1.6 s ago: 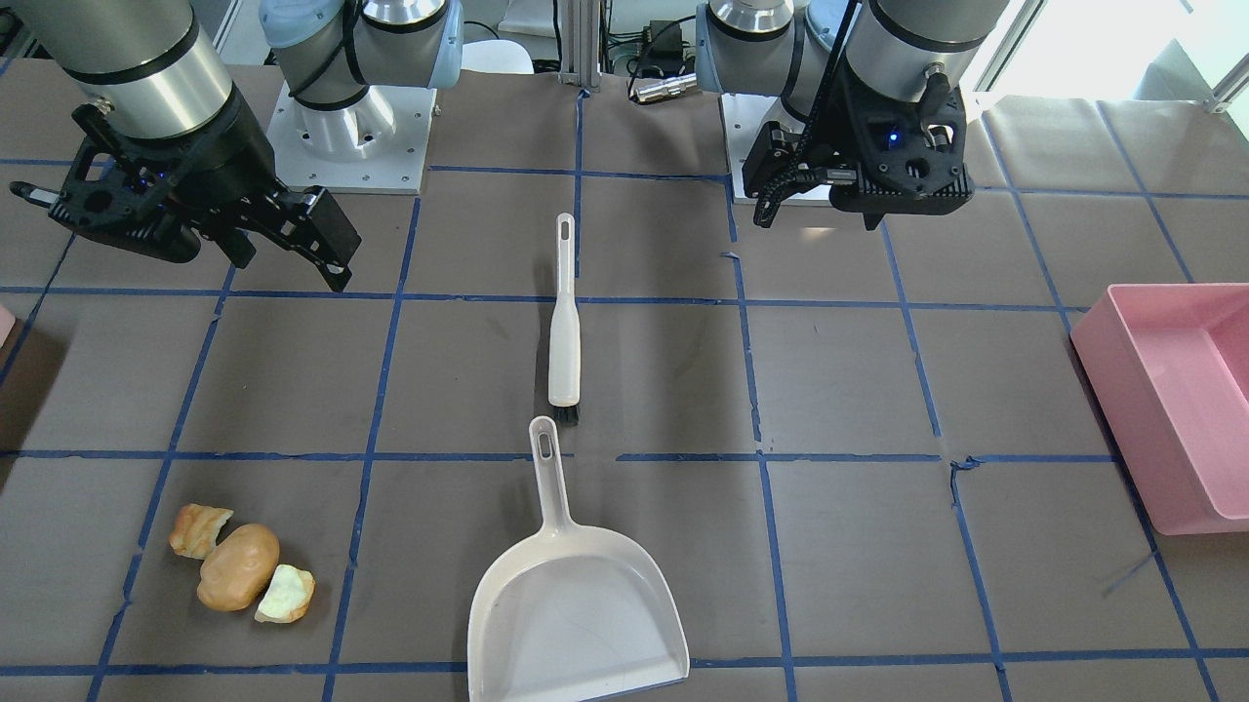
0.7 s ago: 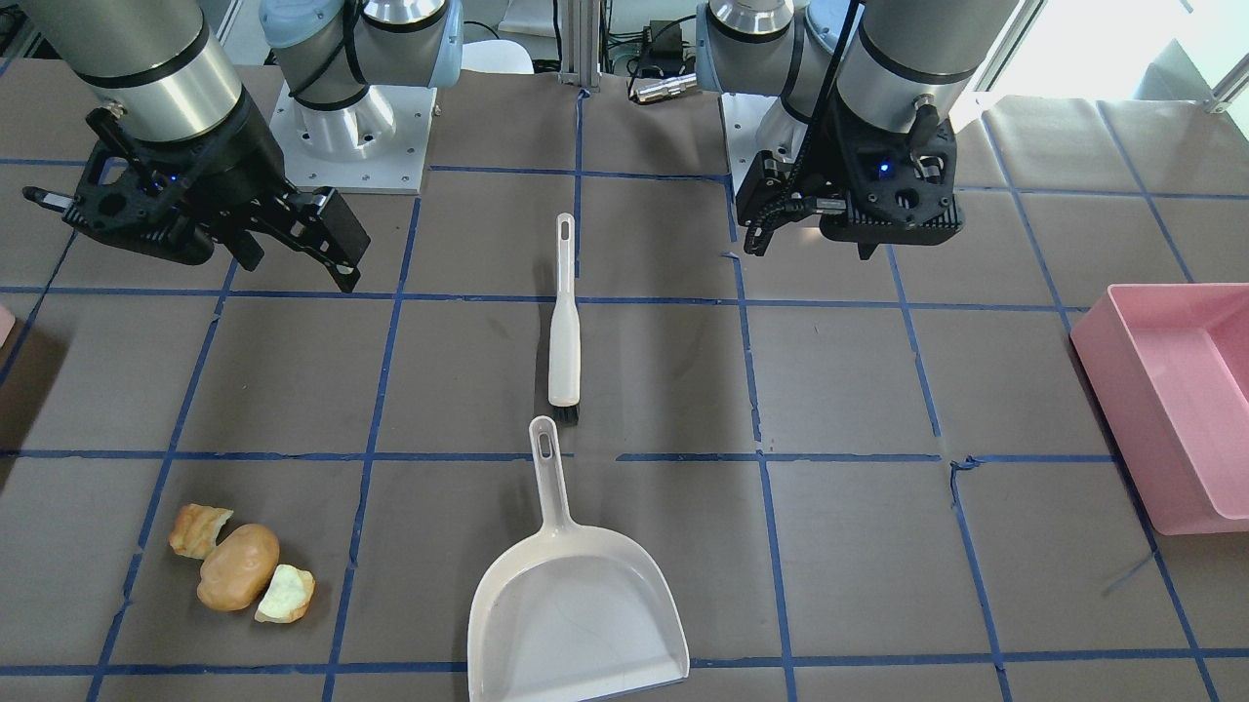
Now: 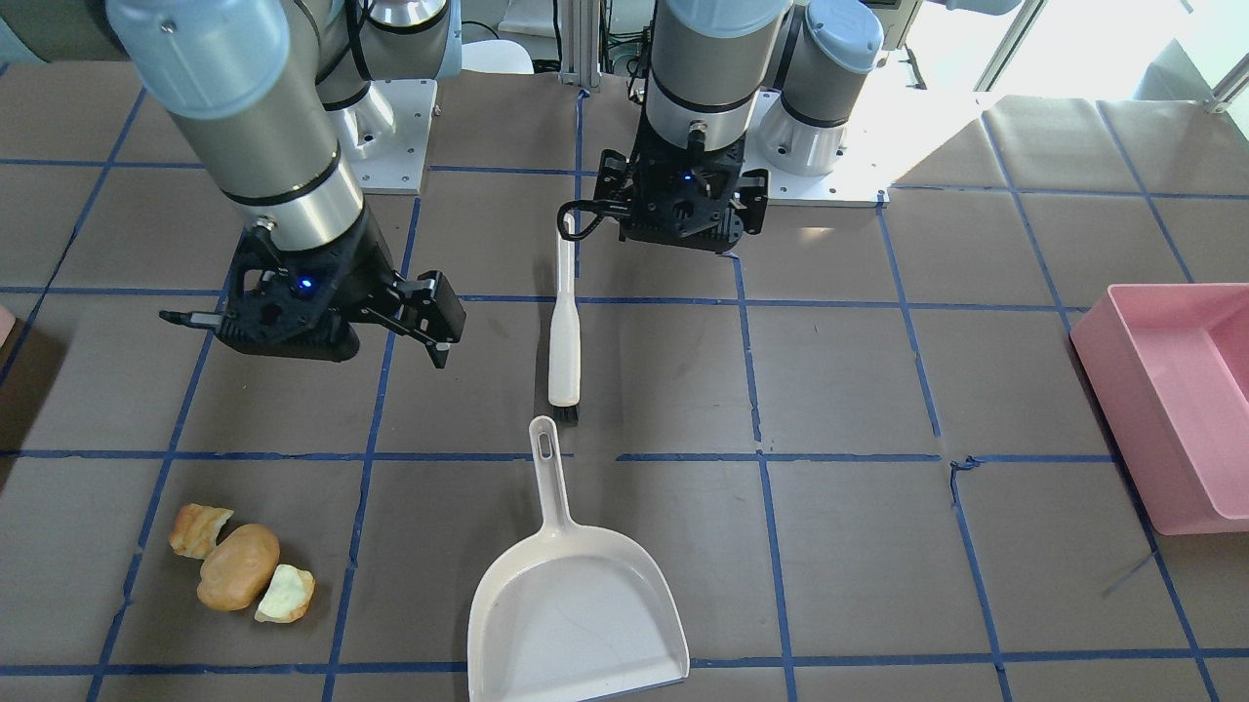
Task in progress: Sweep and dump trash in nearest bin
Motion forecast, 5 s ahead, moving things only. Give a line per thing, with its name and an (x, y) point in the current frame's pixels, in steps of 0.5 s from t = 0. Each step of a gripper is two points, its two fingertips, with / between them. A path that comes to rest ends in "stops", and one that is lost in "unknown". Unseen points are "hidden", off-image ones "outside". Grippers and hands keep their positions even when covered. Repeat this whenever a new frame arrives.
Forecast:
white hand brush: (564, 318) (564, 318) (564, 318) (564, 318) (564, 317) (561, 315) (575, 316) (620, 324) (656, 353) (689, 390) (722, 428)
white dustpan: (576, 589) (576, 589) (576, 589) (576, 589) (576, 589) (576, 589) (576, 589) (576, 589) (519, 572) (440, 548) (362, 524)
robot's left gripper: (692, 246)/(609, 238) (623, 262)/(555, 258) (590, 273)/(529, 267) (590, 272)/(536, 266) (573, 273)/(556, 271) (571, 272)/(558, 270) (581, 261)/(567, 260) (621, 259)/(606, 259) (654, 310)/(638, 312) (658, 352)/(640, 353) (719, 340)/(700, 340)
robot's right gripper: (459, 382)/(368, 380) (466, 424)/(376, 423) (459, 413)/(372, 404) (494, 418)/(409, 414) (572, 462)/(496, 471) (592, 469)/(517, 480) (587, 466)/(521, 477) (575, 466)/(531, 473) (566, 470)/(535, 475) (503, 471)/(472, 476) (341, 409)/(306, 415)

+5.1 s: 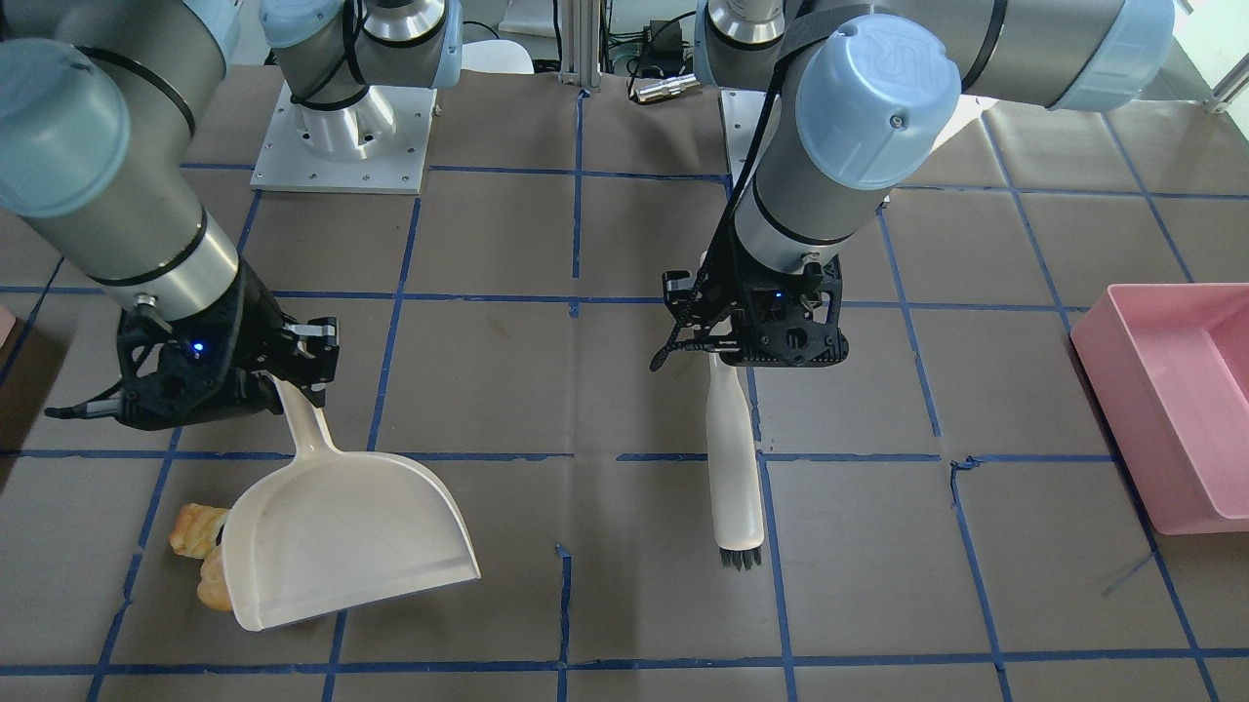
white hand brush: (730, 437) (728, 438) (727, 438) (698, 443) (650, 451) (601, 459) (570, 468) (541, 477) (513, 485) (488, 492) (464, 499)
white dustpan: (343, 519) (314, 514) (284, 509) (220, 495) (130, 475) (40, 455) (46, 446) (66, 439) (82, 435) (80, 444) (78, 454)
robot's left gripper: (721, 334)/(702, 334) (726, 330)/(707, 330) (719, 336)/(700, 336) (711, 337)/(692, 337) (685, 341)/(666, 342) (615, 363)/(596, 362) (577, 371)/(559, 371) (554, 383)/(536, 382) (535, 393)/(517, 392) (511, 403)/(494, 401) (498, 410)/(481, 408)
robot's right gripper: (318, 392)/(283, 398) (301, 348)/(265, 355) (275, 354)/(238, 363) (147, 365)/(106, 375) outside outside outside outside outside outside outside

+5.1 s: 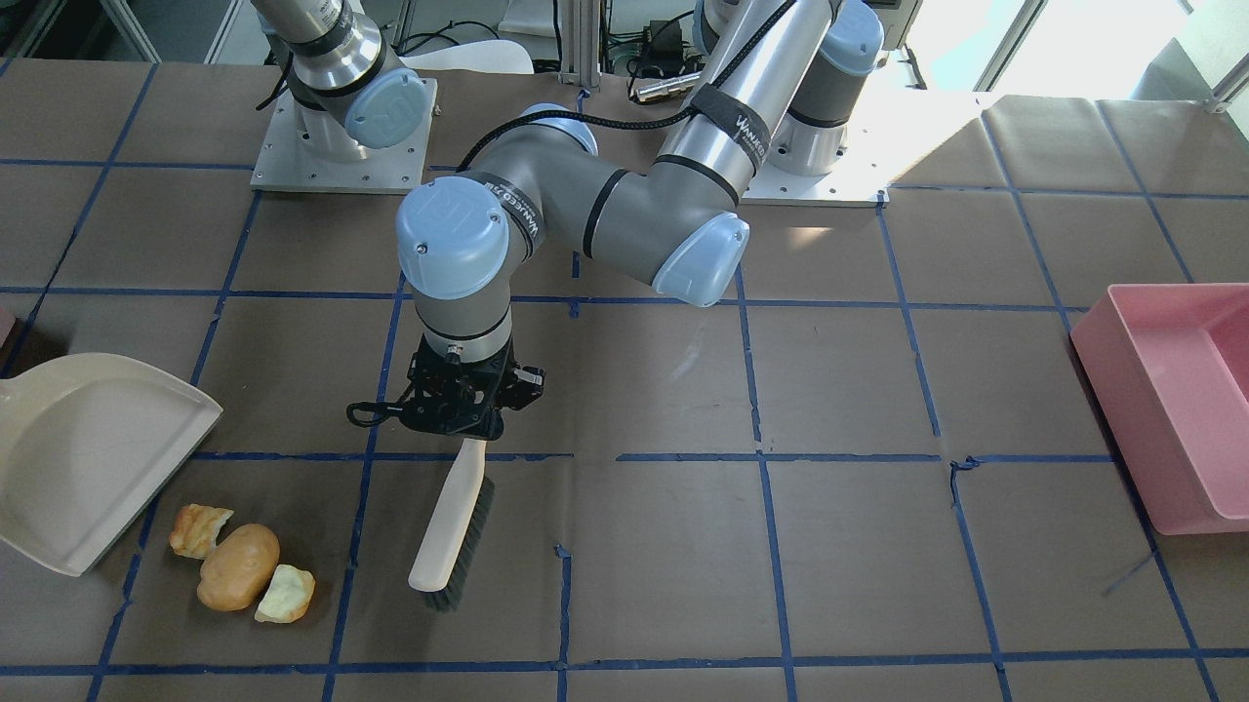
white hand brush: (459, 501) (397, 500) (340, 501) (327, 518) (314, 535) (299, 530) (283, 516) (267, 501) (198, 448) (170, 399) (165, 354)
white dustpan: (78, 456) (84, 463) (91, 468) (98, 470) (105, 471) stops
crusty bread chunk: (199, 528) (199, 528) (199, 528) (199, 528) (199, 528) (188, 527) (171, 526) (154, 525) hidden hidden (94, 464)
round brown bun: (238, 567) (238, 567) (238, 567) (238, 567) (238, 567) (222, 566) (199, 564) (176, 562) (99, 533) (75, 521) (79, 519)
pale bread chunk: (285, 595) (285, 595) (285, 595) hidden hidden hidden hidden hidden (148, 513) (149, 509) (150, 503)
robot's left gripper: (492, 413)/(476, 411) (434, 432)/(418, 429) (381, 434)/(365, 432) (371, 458)/(355, 459) (357, 475)/(342, 475) (369, 476)/(355, 477) (372, 472)/(358, 471) (330, 442)/(316, 440) (273, 407)/(261, 400) (251, 364)/(240, 356) (255, 306)/(243, 298)
robot's right gripper: outside outside outside outside (8, 381)/outside stops

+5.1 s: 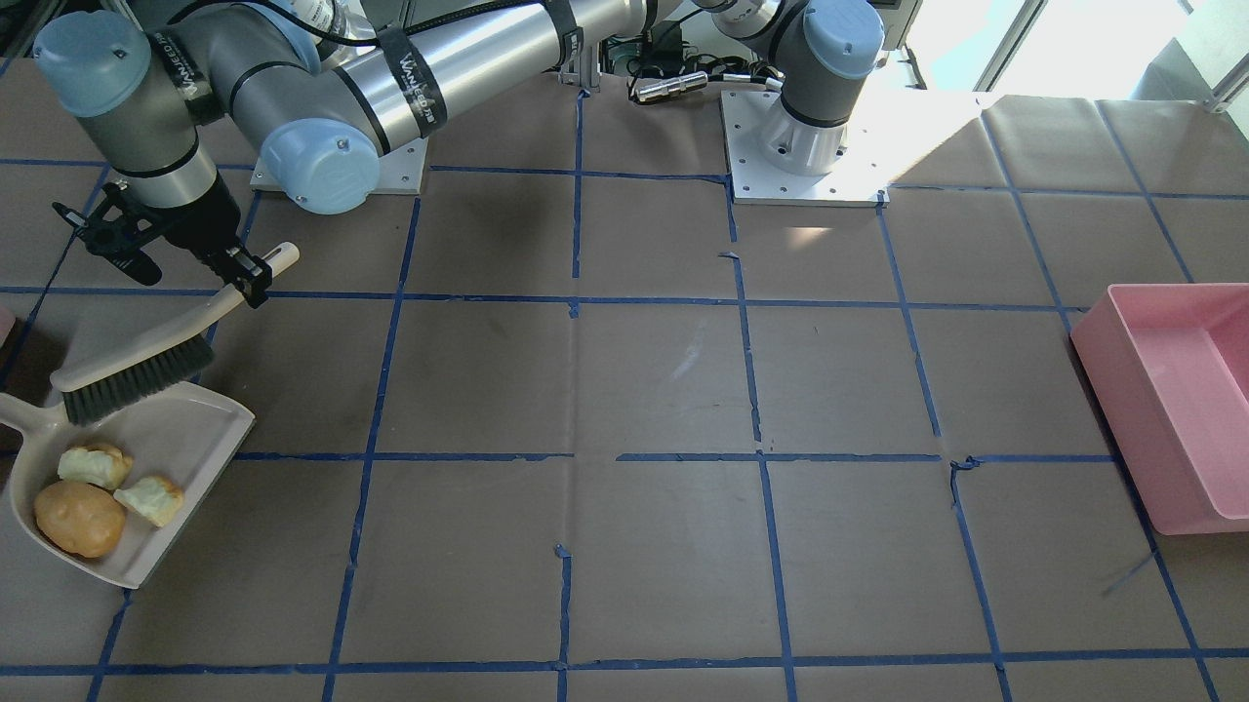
white hand brush: (164, 343) (319, 342) (473, 341) (532, 336) (553, 334) stops
white dustpan: (107, 476) (107, 487) (107, 498) (107, 499) (90, 489) (55, 470) (20, 450) hidden hidden hidden hidden
crusty bread chunk: (94, 464) (90, 476) (86, 488) (85, 488) (84, 487) hidden hidden hidden hidden hidden hidden
round brown bun: (80, 519) (76, 532) (73, 546) (70, 548) (68, 548) hidden hidden hidden hidden hidden hidden
pale bread chunk: (150, 501) (148, 513) (145, 525) (142, 526) (118, 522) (71, 512) (25, 502) hidden hidden hidden hidden
robot's left gripper: (268, 301)/(256, 293) (401, 292)/(387, 288) (511, 280)/(497, 278) (549, 269)/(535, 267) (567, 284)/(553, 283) (566, 286)/(552, 285) (567, 287)/(552, 286) (570, 289)/(552, 288) (581, 296)/(535, 290) (597, 317)/(531, 307) (636, 315)/(558, 310)
robot's right gripper: (4, 388)/outside outside outside outside outside outside outside outside outside outside outside

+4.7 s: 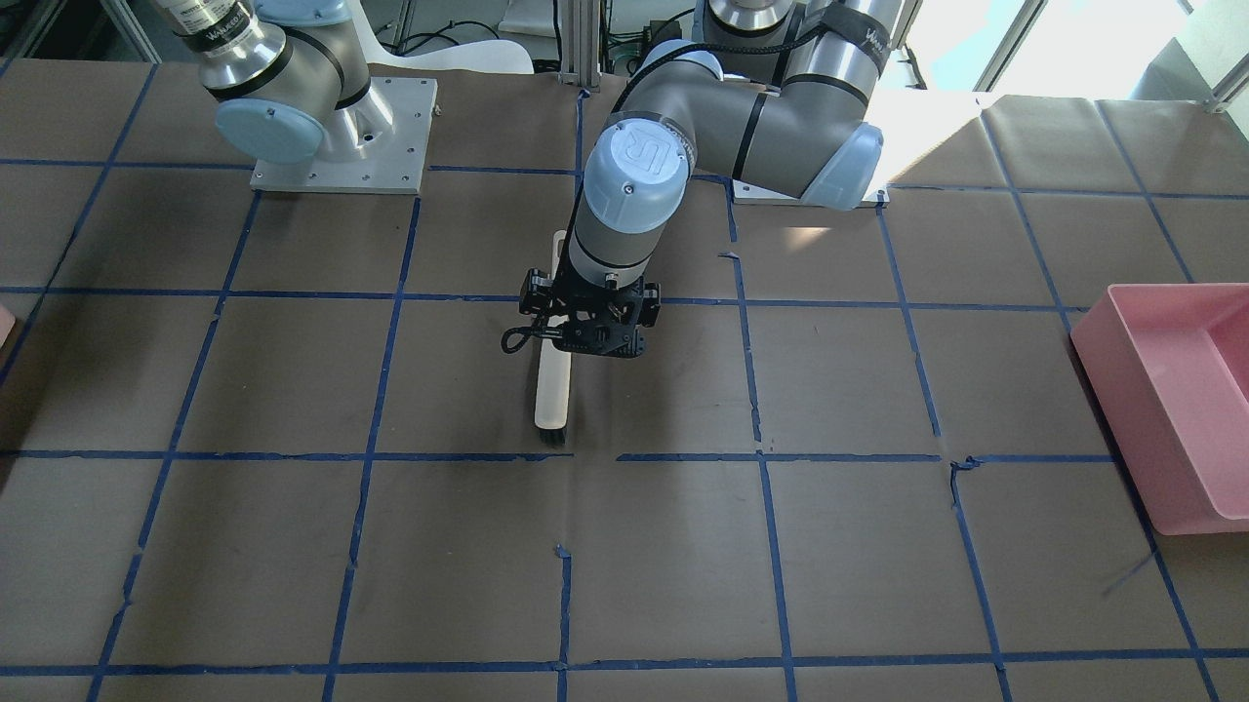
white dustpan: hidden hidden hidden hidden hidden hidden hidden hidden hidden (4, 396) (106, 431)
robot's left gripper: (614, 328)/(544, 321) (651, 299)/(566, 294) (718, 285)/(626, 280) (765, 260)/(674, 249) (777, 256)/(685, 244) (800, 258)/(707, 247) (807, 256)/(714, 245) (812, 254)/(719, 244) stops

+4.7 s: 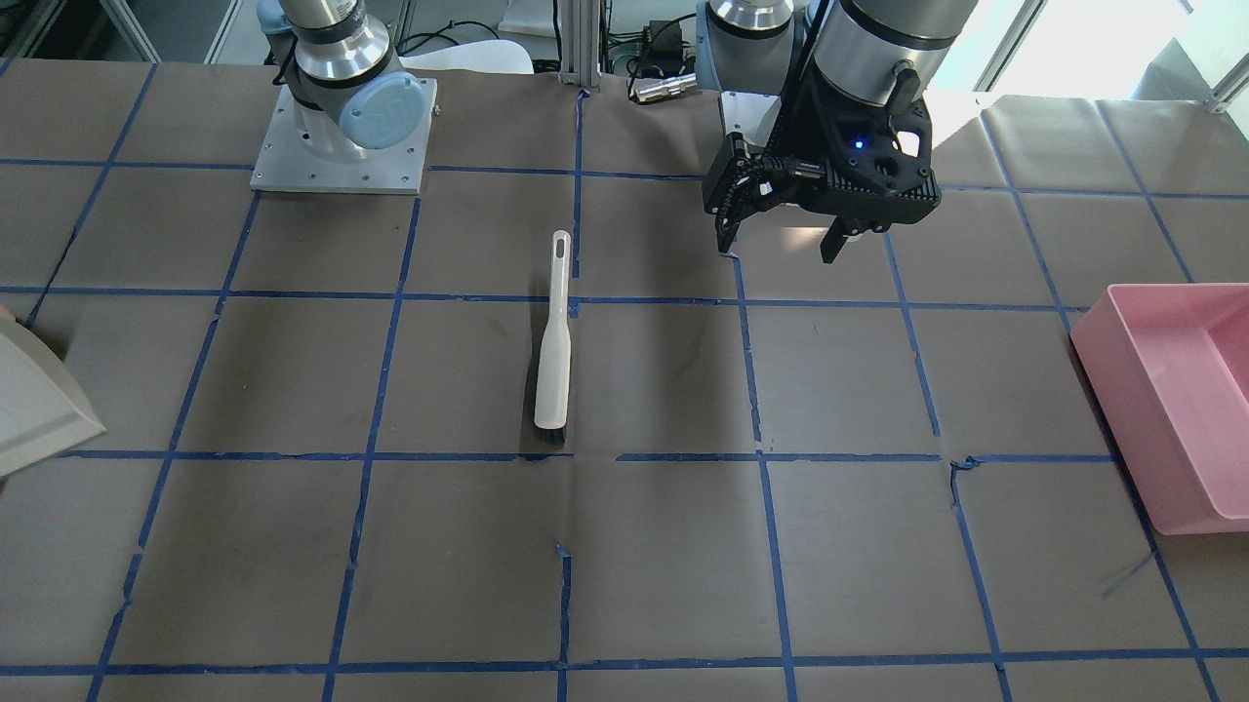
white dustpan: (4, 396) (183, 457) (362, 519) (501, 568) (552, 588) (570, 593) stops
robot's left gripper: (818, 257)/(724, 247) (820, 254)/(726, 244) (841, 251)/(744, 245) stops
robot's right gripper: outside (38, 355)/(4, 369) (318, 416)/(284, 427) (497, 456)/(464, 463) (549, 479)/(517, 485) (557, 497)/(526, 504) (561, 497)/(530, 504) (568, 494)/(522, 505) (573, 491)/(499, 509) (443, 530)/(346, 541) (209, 501)/(105, 494)

